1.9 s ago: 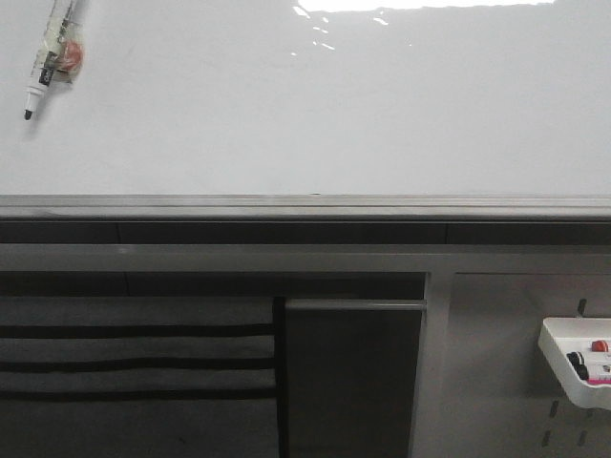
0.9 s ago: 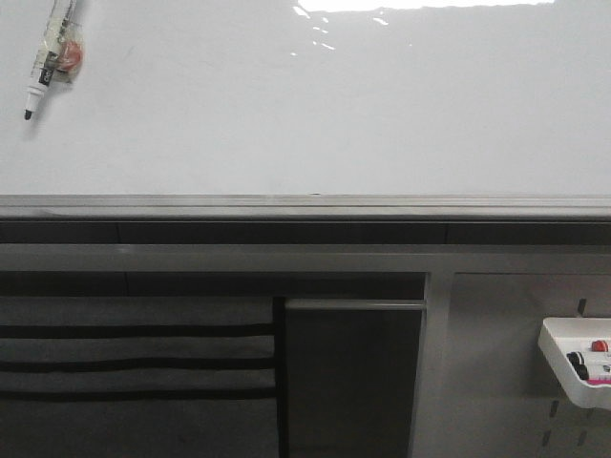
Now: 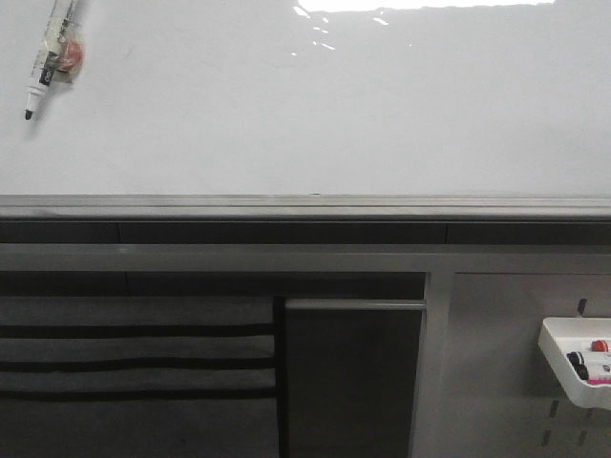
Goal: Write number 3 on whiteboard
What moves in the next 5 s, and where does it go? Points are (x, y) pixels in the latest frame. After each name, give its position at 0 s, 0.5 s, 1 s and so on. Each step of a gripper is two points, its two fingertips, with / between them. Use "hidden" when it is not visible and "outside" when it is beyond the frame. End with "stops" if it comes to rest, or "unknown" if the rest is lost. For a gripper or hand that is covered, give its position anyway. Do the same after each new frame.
black whiteboard marker with taped red magnet: (54, 48) (54, 48) (54, 48) (54, 48) (54, 48) (54, 48) (54, 48) (54, 48) (52, 48) (72, 41) (156, 51)
left gripper: outside outside outside outside outside outside (34, 71)/(17, 13) (68, 83)/(62, 38) (64, 87)/(75, 48) (65, 87)/(67, 57) (126, 123)/(124, 77)

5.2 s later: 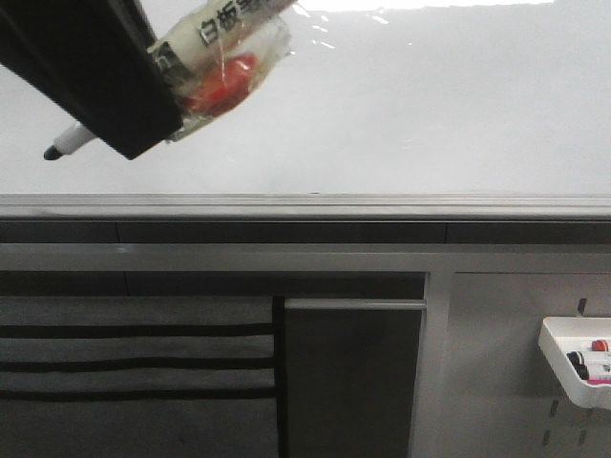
black whiteboard marker with taped red magnet: (195, 57) (198, 60) (196, 62) (196, 63) (253, 43) (351, 8) (393, 3) (403, 0) (386, 31) (382, 67) (388, 80)
right gripper: outside (260, 11)/(289, 20) (257, 41)/(278, 39) (264, 44)/(277, 34) (265, 44)/(279, 34) outside outside outside outside (389, 73)/(411, 78) (395, 72)/(418, 78)

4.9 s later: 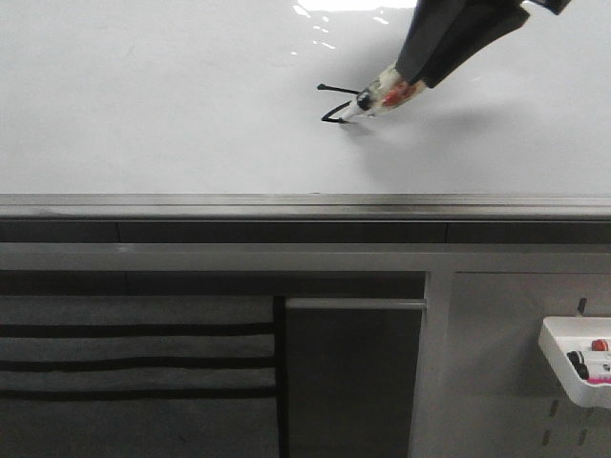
black whiteboard marker with taped red magnet: (397, 83) (352, 68) (396, 24) (406, 12) (408, 12) (409, 18) (357, 20) (208, 28) (65, 55) (56, 66) (55, 72)
left gripper: outside outside outside outside (238, 38)/(236, 9) (366, 82)/(353, 31) (327, 71)/(319, 38) (197, 69)/(190, 33) (69, 91)/(63, 39) (67, 104)/(71, 53) (77, 106)/(71, 57)
right gripper: (403, 75)/(426, 81) (365, 59)/(389, 65) (458, 16)/(455, 12) (484, 8)/(475, 0) (487, 9)/(478, 0) (491, 13)/(481, 0) (495, 17)/(483, 0) outside outside outside outside

